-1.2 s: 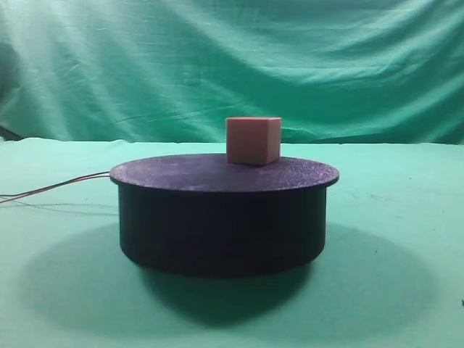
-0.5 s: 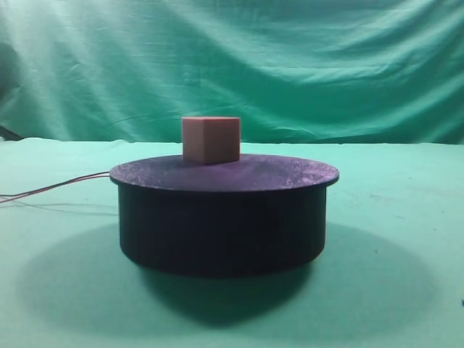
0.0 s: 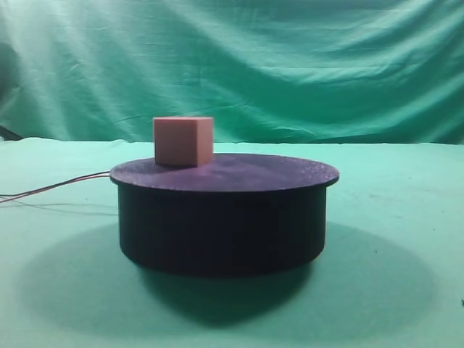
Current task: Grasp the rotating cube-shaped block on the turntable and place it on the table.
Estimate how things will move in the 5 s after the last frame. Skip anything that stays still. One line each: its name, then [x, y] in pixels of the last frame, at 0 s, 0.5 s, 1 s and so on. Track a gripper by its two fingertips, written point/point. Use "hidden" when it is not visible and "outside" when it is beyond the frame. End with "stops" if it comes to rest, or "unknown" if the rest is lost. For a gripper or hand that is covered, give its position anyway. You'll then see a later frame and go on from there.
pink cube block: [183, 141] [175, 145] [189, 149] [223, 149] [255, 148] [277, 145] [316, 69] [375, 72] [433, 195] [431, 219] [431, 219]
black robot gripper: outside outside outside [320, 48]/[352, 64] [272, 75]/[333, 94] [239, 130]/[315, 141] [298, 65]/[353, 71] [366, 71]/[404, 73] [416, 179]/[438, 174] [398, 167]/[416, 164] outside

